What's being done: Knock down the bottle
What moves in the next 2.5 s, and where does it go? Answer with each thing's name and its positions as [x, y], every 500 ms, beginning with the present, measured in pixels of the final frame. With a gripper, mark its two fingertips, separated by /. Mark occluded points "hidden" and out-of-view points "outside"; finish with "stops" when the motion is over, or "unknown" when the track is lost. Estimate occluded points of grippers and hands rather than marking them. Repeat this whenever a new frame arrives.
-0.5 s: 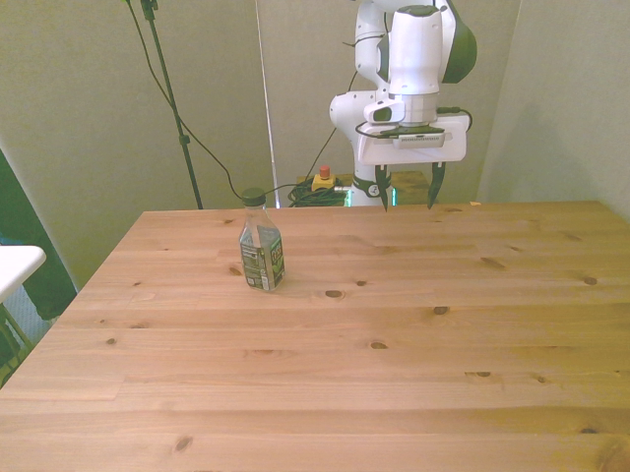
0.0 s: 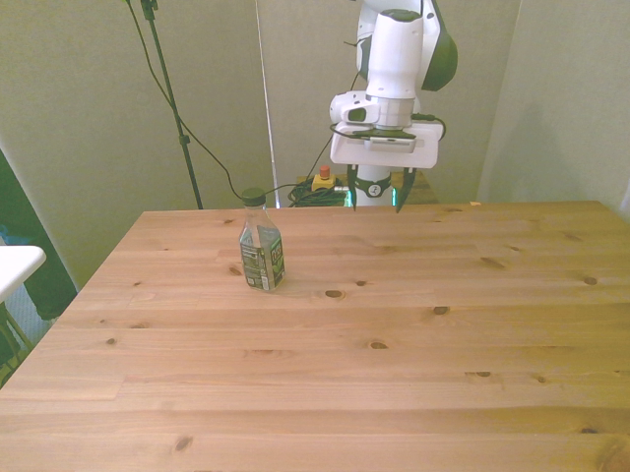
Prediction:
clear plastic bottle with green cap: [261, 245] [261, 245] [261, 245] [261, 245] [250, 257] [224, 315]
robot gripper: [354, 210]/[398, 212] [318, 208]/[345, 209] [285, 205]/[297, 206] [269, 205]/[272, 205] [228, 227]/[231, 227] [216, 253]/[219, 253]

